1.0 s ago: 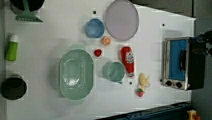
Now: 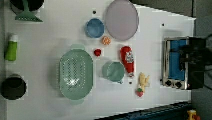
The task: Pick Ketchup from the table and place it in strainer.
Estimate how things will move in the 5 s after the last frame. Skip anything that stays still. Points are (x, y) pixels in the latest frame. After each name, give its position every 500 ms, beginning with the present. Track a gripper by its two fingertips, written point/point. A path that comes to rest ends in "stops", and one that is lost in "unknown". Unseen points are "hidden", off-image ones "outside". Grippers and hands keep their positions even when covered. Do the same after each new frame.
red ketchup bottle: (128, 61) (128, 61) (128, 61) (128, 61) (128, 59) (132, 58) (138, 57) (139, 58) (106, 66) (85, 72) (75, 74)
black two-finger gripper: (180, 60)/(195, 61) (142, 61)/(157, 61) (132, 62)/(145, 62) (126, 65)/(138, 65) (125, 65)/(135, 64) (129, 64)/(138, 64) (134, 65)/(144, 65) (134, 66)/(146, 67) (101, 76)/(113, 77) (80, 79)/(91, 80) (72, 79)/(82, 79)

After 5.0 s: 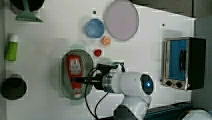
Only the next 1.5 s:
black two-finger gripper: (72, 80)/(81, 80) (87, 72)/(100, 74) (141, 66)/(155, 68) (180, 62)/(195, 63)

